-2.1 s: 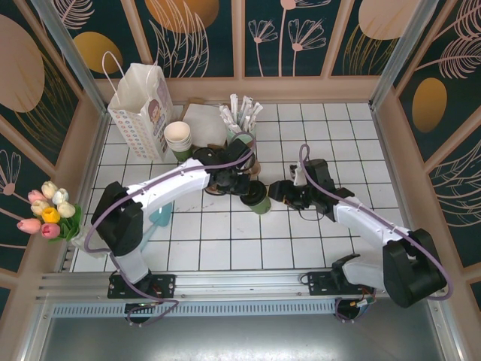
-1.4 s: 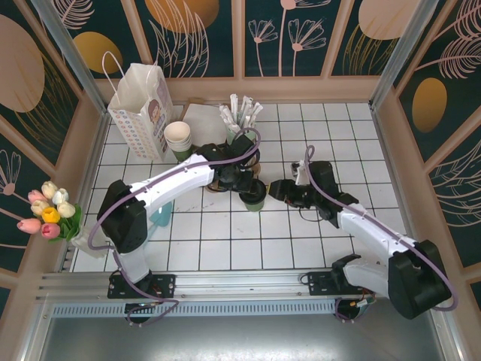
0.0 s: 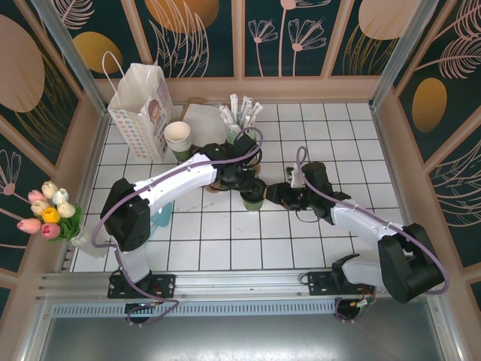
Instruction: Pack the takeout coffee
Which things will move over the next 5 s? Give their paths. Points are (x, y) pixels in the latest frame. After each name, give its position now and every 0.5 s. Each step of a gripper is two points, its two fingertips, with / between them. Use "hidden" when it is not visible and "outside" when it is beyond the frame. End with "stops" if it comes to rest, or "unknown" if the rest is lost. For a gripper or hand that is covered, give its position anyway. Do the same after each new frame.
robot's left gripper: (244, 186)/(245, 187) (243, 185)/(245, 185) (243, 184)/(246, 185) (244, 185)/(247, 186) (244, 185)/(248, 185) (244, 185)/(248, 186) (243, 185)/(248, 186) (230, 168)/(246, 169) (201, 192)/(226, 183) (213, 192)/(235, 181) (214, 196)/(236, 185)
robot's right gripper: (264, 195)/(271, 199) (263, 190)/(277, 197) (253, 181)/(273, 187) (255, 185)/(273, 190) (257, 187)/(273, 191) (257, 188)/(272, 191) (257, 187)/(272, 191) (256, 187)/(271, 190) (250, 186)/(271, 187) (247, 188)/(270, 185) (246, 193)/(269, 187)

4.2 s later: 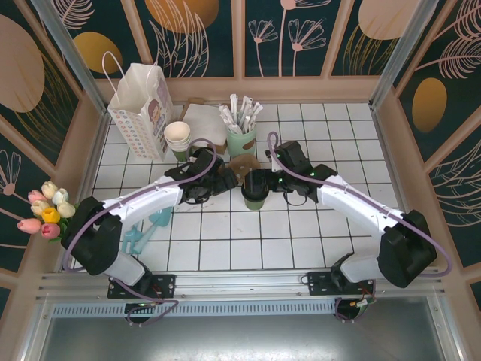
green coffee cup with black lid: (254, 194) (254, 194) (259, 190) (266, 185) (273, 180) (279, 148) (274, 133) stops
robot's left gripper: (208, 192)/(231, 182) (213, 193)/(235, 182) (215, 196)/(237, 185) (215, 196)/(237, 185) (213, 190)/(235, 179) (194, 178)/(216, 164) (186, 182)/(206, 165) (187, 180)/(206, 163) (181, 176)/(200, 158) (167, 159)/(186, 140) (127, 123)/(144, 98)
robot's right gripper: (248, 183)/(271, 182) (247, 192)/(270, 187) (245, 194)/(268, 187) (246, 197)/(269, 188) (259, 186)/(279, 181) (273, 143)/(293, 144) (265, 128)/(285, 130) (261, 131)/(282, 132) (261, 130)/(284, 131) (271, 122)/(297, 124) (310, 128)/(338, 135)

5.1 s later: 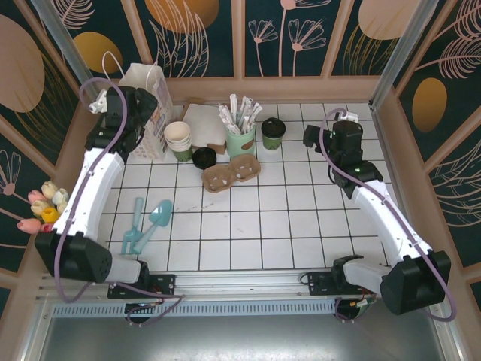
white printed paper bag: (141, 112) (141, 112) (143, 112) (145, 116) (139, 123) (134, 137) (145, 149) (159, 154) (160, 161) (168, 164) (189, 171)
brown cardboard cup carrier: (232, 174) (232, 174) (232, 174) (232, 174) (232, 174) (232, 174) (232, 174) (232, 174) (232, 174) (236, 175) (258, 180)
robot's left gripper: (128, 125)/(144, 99) (123, 124)/(133, 97) (129, 116)/(132, 109) (121, 107)/(121, 106) (100, 107)/(100, 107) (89, 123)/(89, 122) (110, 132)/(110, 132) (127, 143)/(127, 142) (129, 147)/(130, 147) (140, 151)/(140, 151) (156, 155)/(157, 155)
robot's right gripper: (313, 129)/(340, 137) (311, 132)/(338, 140) (317, 135)/(343, 144) (313, 136)/(339, 144) (306, 136)/(332, 143) (276, 147)/(300, 149) (234, 160)/(253, 158) (223, 168)/(236, 165) (224, 173)/(236, 169) (230, 173)/(235, 171) (258, 179)/(262, 178)

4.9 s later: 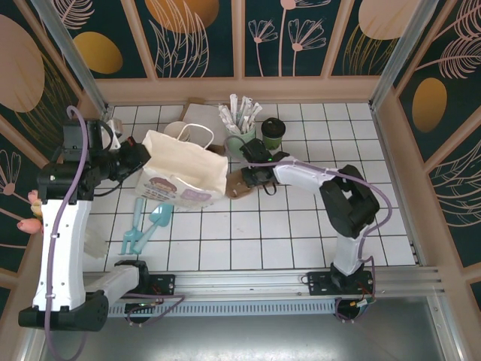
white printed paper bag: (183, 169) (216, 179) (229, 185) (234, 188) (235, 189) (234, 189) (226, 186) (222, 178) (220, 167) (220, 158) (227, 159)
brown cardboard cup carrier: (252, 180) (285, 183) (288, 183) (289, 182) (289, 181) (288, 182) (291, 183) (294, 184) (297, 187) (299, 189) (301, 188)
robot's left gripper: (148, 155)/(149, 154) (188, 158)/(188, 158) (199, 166)/(205, 161) (191, 135)/(214, 147) (220, 140)/(228, 162) (229, 146)/(230, 156) (219, 151)/(219, 152) (204, 144)/(204, 144) (195, 144)/(197, 144) (202, 146)/(203, 147) (210, 145)/(210, 145)
robot's right gripper: (250, 178)/(254, 177) (284, 183)/(288, 182) (290, 181)/(295, 181) (289, 180)/(294, 180) (289, 179)/(293, 179) (287, 180)/(292, 179) (288, 180)/(293, 180) (297, 180)/(302, 180) (298, 182)/(304, 182) (295, 186)/(305, 187) (297, 189)/(304, 189)

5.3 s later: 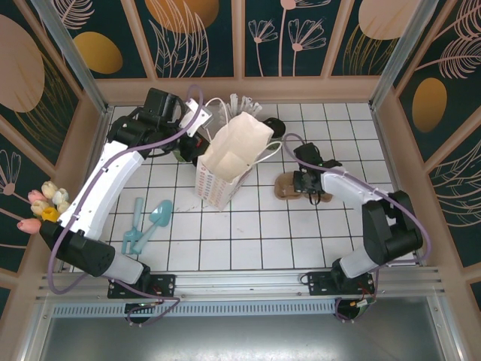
white printed paper bag: (231, 160) (235, 163) (239, 166) (243, 169) (244, 171) (245, 171) (247, 168) (248, 163) (250, 160) stops
brown cardboard cup carrier: (303, 187) (286, 161) (269, 135) (252, 109) (251, 125) (249, 140) (248, 151) (246, 156) (245, 160) stops
robot's left gripper: (208, 145)/(209, 146) (224, 147)/(225, 147) (223, 147)/(223, 147) (219, 146)/(219, 146) (221, 147)/(221, 147) (223, 143)/(223, 143) (225, 140)/(225, 140) (227, 136)/(227, 136) (230, 129)/(230, 130) (219, 136)/(229, 149) (232, 150)/(243, 173)
robot's right gripper: (303, 185)/(306, 186) (322, 147)/(326, 148) (291, 101)/(295, 101) (260, 104)/(263, 103) (258, 124)/(260, 124) (255, 135)/(257, 135) (256, 149)/(260, 149) (255, 156)/(259, 156) (251, 162)/(255, 162) stops

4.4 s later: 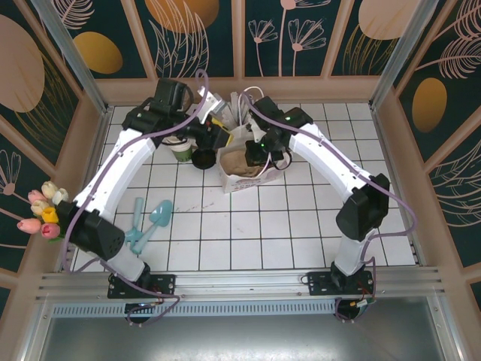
white printed paper bag: (251, 158) (251, 158) (251, 158) (250, 158) (250, 158) (249, 159) (247, 161) (243, 163) (242, 166) (241, 169) (241, 170)
brown cardboard cup carrier: (247, 162) (246, 161) (246, 160) (246, 159) (246, 159) (245, 159) (243, 160) (241, 161) (239, 164) (239, 167) (238, 168)
robot's left gripper: (226, 131)/(232, 137) (226, 152)/(237, 178) (253, 166)/(255, 180) (275, 184)/(273, 194) (252, 168)/(254, 201) (265, 171)/(266, 175) (266, 196)/(264, 204) (267, 197)/(264, 205) (246, 164)/(249, 198) (191, 124)/(220, 129) (198, 151)/(221, 150)
robot's right gripper: (251, 164)/(255, 163) (250, 162)/(254, 161) (250, 163)/(254, 163) (248, 159)/(252, 159) (248, 159)/(251, 159) (248, 161)/(251, 161) (246, 159)/(249, 160) (241, 160)/(244, 160) (244, 169)/(247, 169) stops

